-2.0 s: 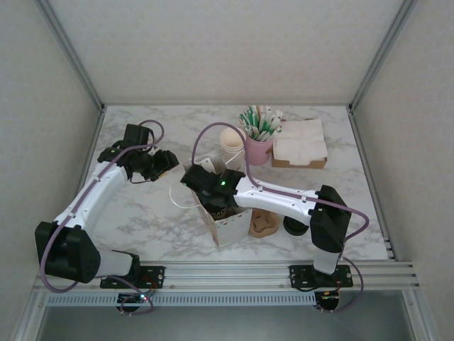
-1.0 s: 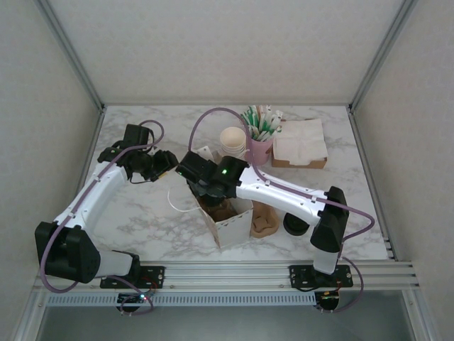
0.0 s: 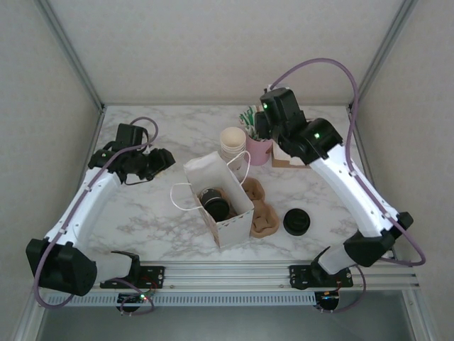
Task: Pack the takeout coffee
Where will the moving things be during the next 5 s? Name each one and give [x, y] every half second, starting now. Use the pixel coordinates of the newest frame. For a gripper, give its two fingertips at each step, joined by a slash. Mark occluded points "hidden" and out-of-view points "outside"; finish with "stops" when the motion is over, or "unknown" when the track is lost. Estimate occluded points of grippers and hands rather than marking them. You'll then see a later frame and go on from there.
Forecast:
green straw: [258, 130] [258, 130] [258, 130] [258, 130] [256, 122] [248, 128] [238, 168] [229, 207] stops
robot's right gripper: [262, 119]/[273, 118] [268, 121]/[276, 121] [263, 118]/[269, 117] [265, 120]/[267, 120] [262, 105]/[263, 105] [288, 108]/[288, 108] [252, 151]/[252, 151] [248, 133]/[269, 126] [315, 138]/[331, 145] [324, 153]/[335, 160] [325, 153]/[330, 156]

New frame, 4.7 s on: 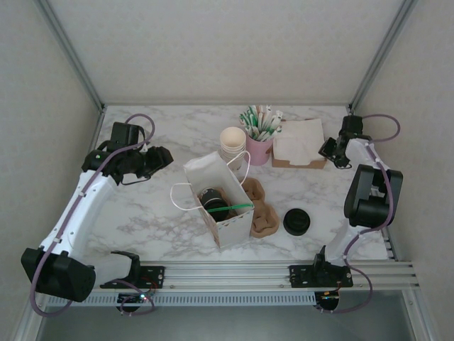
white paper napkin: [300, 141] [301, 141] [301, 141] [303, 137] [311, 118] [287, 121] [254, 126] [222, 138] [176, 153] [182, 164] [203, 171]
robot's left gripper: [163, 166]/[172, 161] [162, 166]/[172, 161] [162, 166]/[172, 161] [161, 166]/[171, 160] [154, 141]/[169, 139] [197, 140]/[214, 169] [220, 143]/[237, 177] [198, 122]/[225, 145] [146, 124]/[173, 141] [177, 129]/[203, 147] [198, 132]/[220, 149]
robot's right gripper: [324, 153]/[333, 160] [326, 152]/[328, 154] [326, 153]/[326, 153] [326, 121]/[326, 121] [331, 77]/[332, 77] [299, 79]/[299, 79] [237, 74]/[238, 74] [215, 93]/[215, 93] [158, 148]/[158, 147] [164, 143]/[164, 143] [204, 144]/[205, 144]

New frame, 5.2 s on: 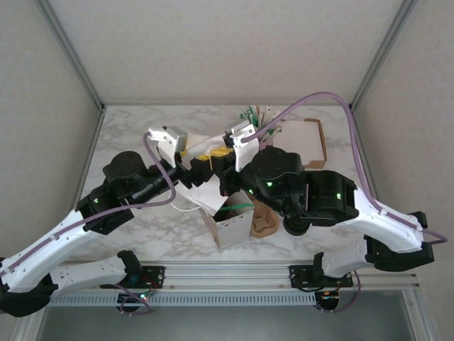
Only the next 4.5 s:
white paper napkin: [204, 173] [198, 174] [202, 177] [203, 180] [208, 184] [213, 188] stops
robot's left gripper: [198, 139]/[218, 153] [181, 157]/[196, 165] [163, 154]/[180, 157] [164, 153]/[174, 151] [193, 165]/[195, 165] [219, 181]/[219, 181] [201, 165]/[227, 175] [103, 138]/[136, 126] [110, 177]/[135, 167] [125, 168]/[150, 161]
robot's right gripper: [212, 153]/[212, 153] [202, 179]/[202, 179] [218, 187]/[218, 187] [212, 198]/[228, 190] [230, 174]/[251, 167] [244, 169]/[265, 163] [252, 164]/[276, 158] [303, 139]/[331, 142] [311, 164]/[335, 168] [298, 168]/[320, 170]

